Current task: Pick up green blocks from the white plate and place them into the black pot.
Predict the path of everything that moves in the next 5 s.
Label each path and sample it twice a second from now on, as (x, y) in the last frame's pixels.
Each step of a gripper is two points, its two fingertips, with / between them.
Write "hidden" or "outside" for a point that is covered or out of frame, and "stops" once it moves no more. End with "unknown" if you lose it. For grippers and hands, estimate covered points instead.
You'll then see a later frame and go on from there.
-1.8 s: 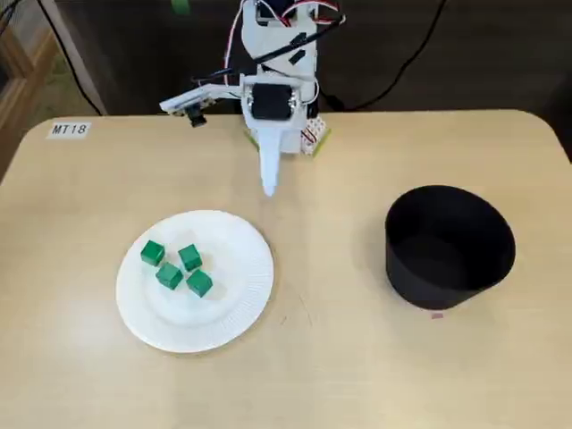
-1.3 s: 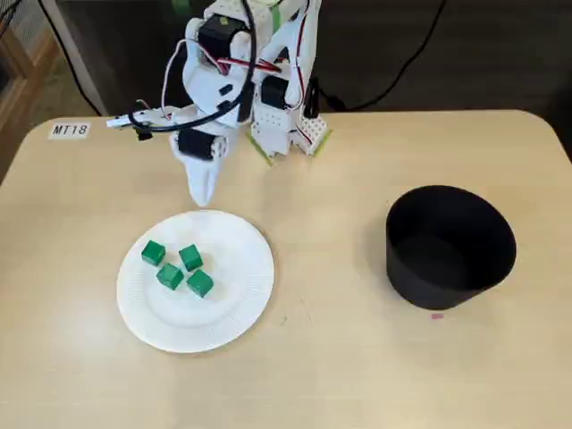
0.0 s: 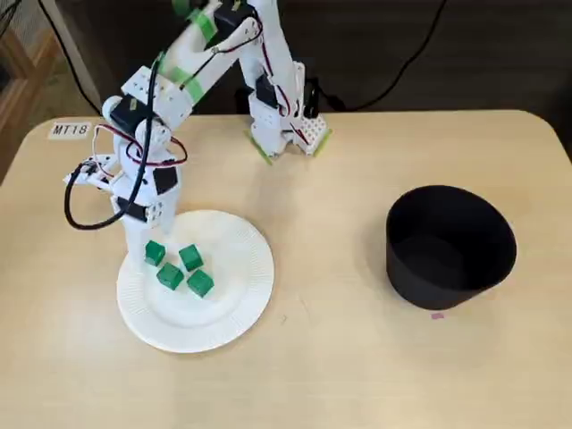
green block: (155, 253) (155, 255) (208, 242) (340, 209) (409, 223) (443, 238) (452, 248) stops
gripper: (163, 233)/(140, 261) (163, 244)/(144, 266) (151, 257)/(142, 266) (313, 222)/(315, 222) (446, 228)/(459, 227) (448, 242)/(465, 243) (422, 236)/(426, 236) (222, 215)/(222, 215) (206, 233)/(195, 244) (209, 262)/(185, 292) (220, 279)/(197, 310)

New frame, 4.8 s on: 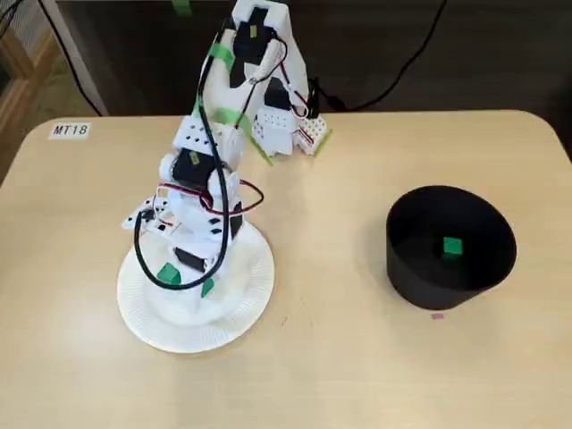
green block: (200, 283) (199, 283) (198, 283) (197, 284) (191, 294) (297, 275) (471, 234) (465, 257) (462, 266) stops
gripper: (218, 278)/(195, 310) (215, 287)/(192, 316) (205, 281)/(182, 308) (203, 273)/(183, 294) (197, 289)/(188, 298) (275, 288)/(269, 291) (473, 235)/(485, 233) (449, 234)/(483, 232) (288, 231)/(288, 231) (209, 207)/(209, 207) (202, 229)/(202, 229)

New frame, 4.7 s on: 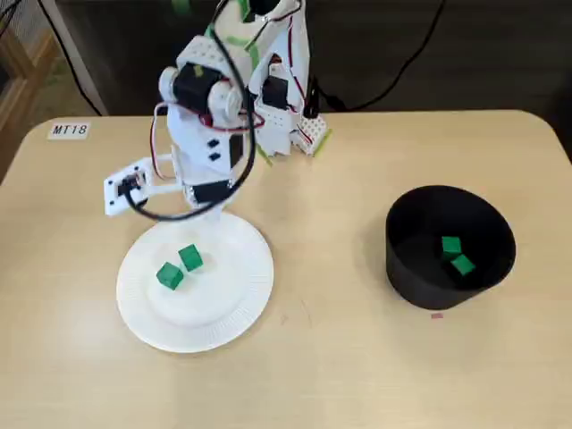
green block: (190, 257) (190, 257) (190, 258) (191, 258) (194, 261) (197, 265) (201, 269) (204, 267) (222, 269) (292, 269) (390, 265)
gripper: (209, 221)/(209, 221) (194, 226)/(196, 240) (189, 226)/(194, 269) (186, 243)/(191, 280) (183, 260)/(184, 271) (193, 258)/(193, 285) (202, 251)/(203, 293) (207, 258)/(204, 270) (204, 268)/(200, 279) (420, 218)/(427, 214) (455, 232)/(467, 230)

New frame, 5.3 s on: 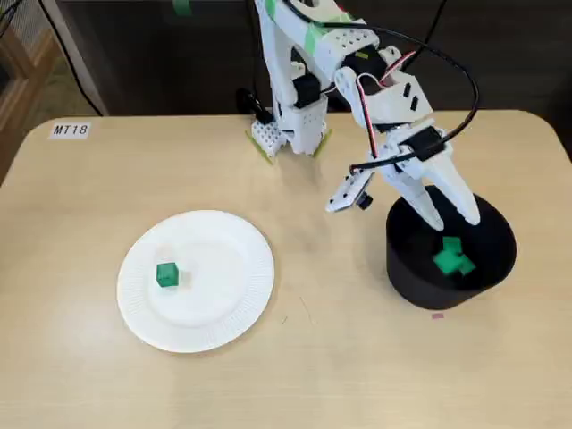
green block: (448, 262) (420, 270) (411, 273) stops
green block: (167, 274) (167, 274) (167, 274) (167, 274) (167, 274) (168, 269) (173, 274) (269, 230) (425, 199) (459, 197) (449, 231)
gripper: (446, 227)/(482, 221) (353, 223)/(353, 223) (213, 230)/(213, 230) (189, 236)/(189, 244) (176, 244)/(173, 288) (169, 256)/(164, 294) (172, 266)/(170, 278) (258, 241)/(260, 241) (444, 204)/(460, 206) (461, 195)/(477, 199) (462, 205)/(552, 217)

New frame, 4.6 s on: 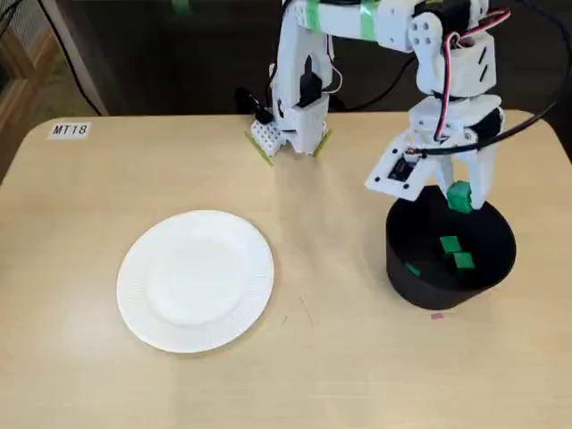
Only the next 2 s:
green block: (460, 197) (446, 240) (433, 283) stops
gripper: (460, 198)/(476, 202) (462, 216)/(524, 225) (336, 130)/(336, 130) (302, 213)/(302, 213) (291, 220)/(291, 220)

